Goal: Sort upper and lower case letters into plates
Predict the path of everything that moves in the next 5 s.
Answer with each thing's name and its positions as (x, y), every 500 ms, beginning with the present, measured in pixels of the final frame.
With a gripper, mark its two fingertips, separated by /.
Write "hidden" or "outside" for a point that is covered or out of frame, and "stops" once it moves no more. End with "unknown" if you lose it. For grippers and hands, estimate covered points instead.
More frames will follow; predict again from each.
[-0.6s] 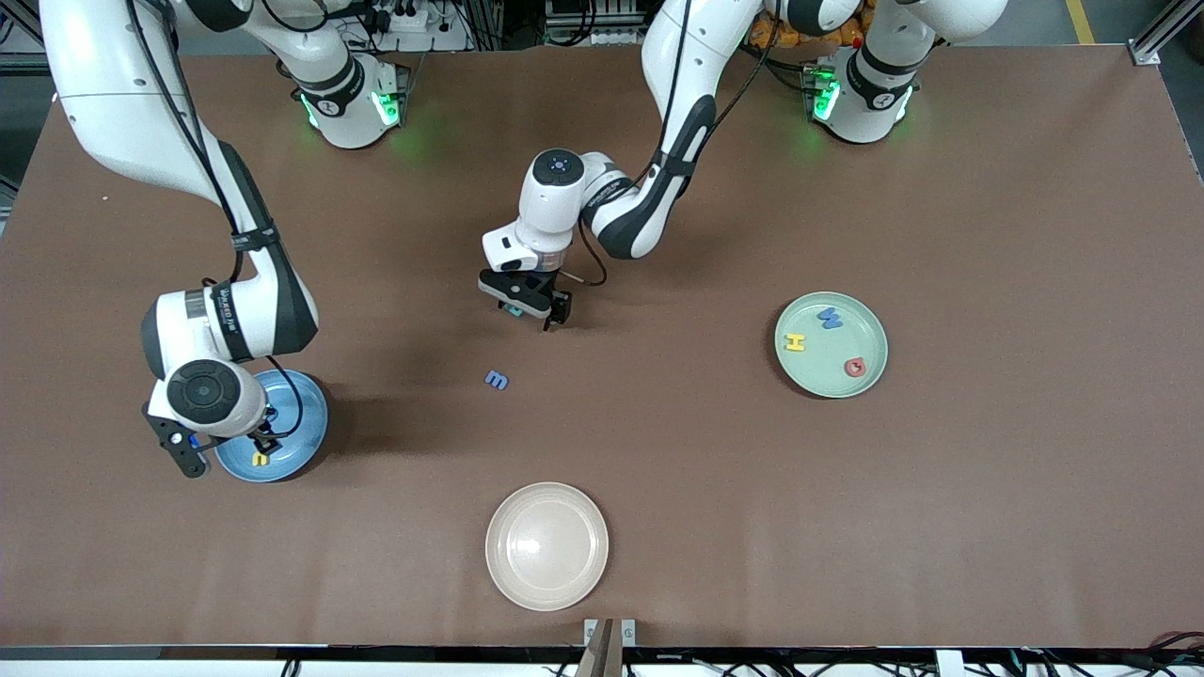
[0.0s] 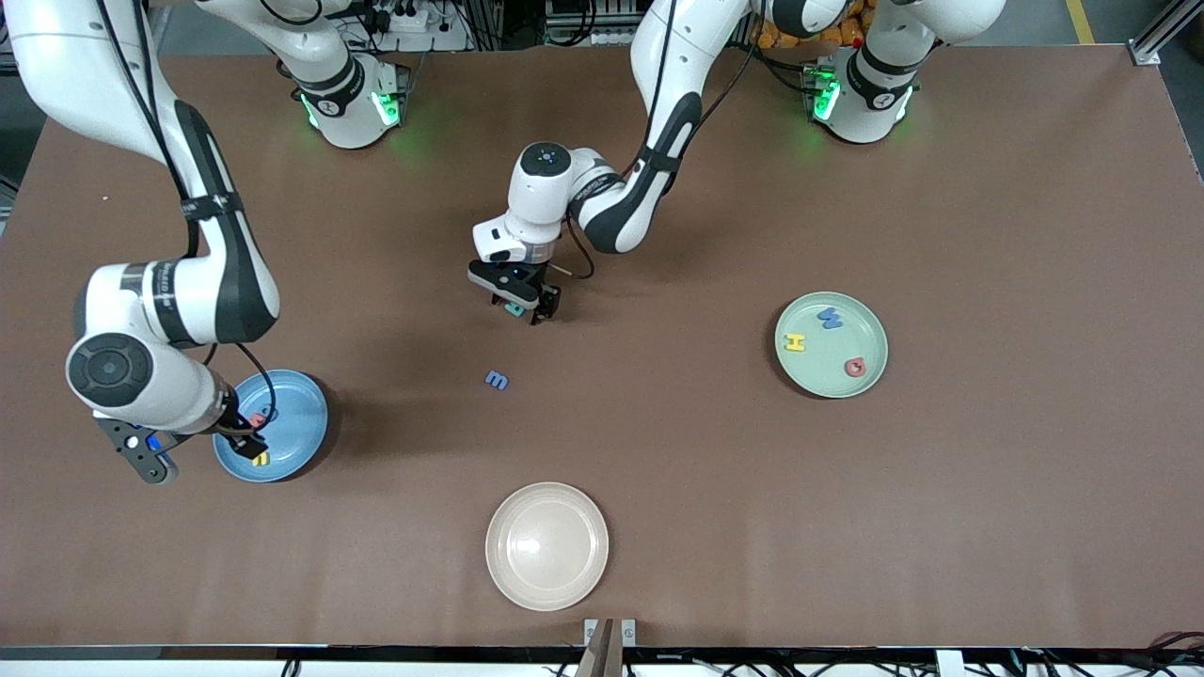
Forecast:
teal letter: (514, 308) (514, 307) (514, 307) hidden hidden hidden hidden hidden hidden hidden (811, 323)
robot's left gripper: (495, 303)/(532, 321) (502, 309)/(520, 318) (505, 307)/(522, 316) (516, 307)/(533, 314) (555, 331)/(572, 340) (677, 369)/(692, 384) (801, 349)/(814, 366) (792, 311)/(820, 344) (786, 321)/(836, 343) (878, 334)/(944, 345) (1011, 298)/(1090, 303)
robot's right gripper: (220, 397)/(255, 440) (240, 393)/(275, 435) (281, 381)/(317, 422) (322, 376)/(360, 414) (349, 378)/(384, 419) (398, 376)/(421, 424) (446, 367)/(461, 416) (479, 369)/(483, 418) (485, 366)/(479, 414) (493, 366)/(482, 412) (499, 362)/(489, 408)

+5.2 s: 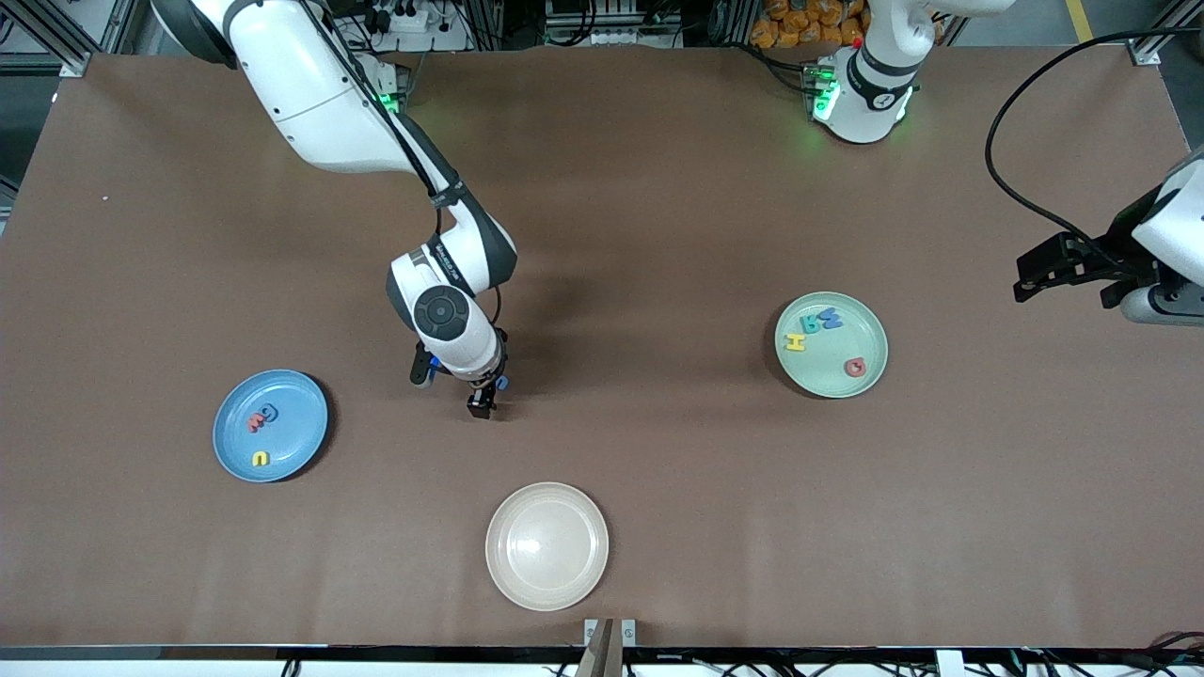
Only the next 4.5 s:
blue letter m: (497, 380) (497, 380) (497, 385) hidden hidden hidden hidden (265, 442) stops
robot's left gripper: (1019, 296)/(1099, 301) (1060, 299)/(1139, 298) (1052, 298)/(1132, 298) (1045, 288)/(1125, 290) (1026, 269)/(1106, 275) (1016, 263)/(1095, 269) stops
robot's right gripper: (500, 359)/(489, 404) (497, 360)/(488, 404) (491, 378)/(488, 395) (481, 389)/(480, 403) (395, 417)/(396, 432) (277, 428)/(282, 442) (230, 421)/(243, 449) (236, 405)/(278, 441) (253, 377)/(310, 393) (258, 323)/(316, 326)

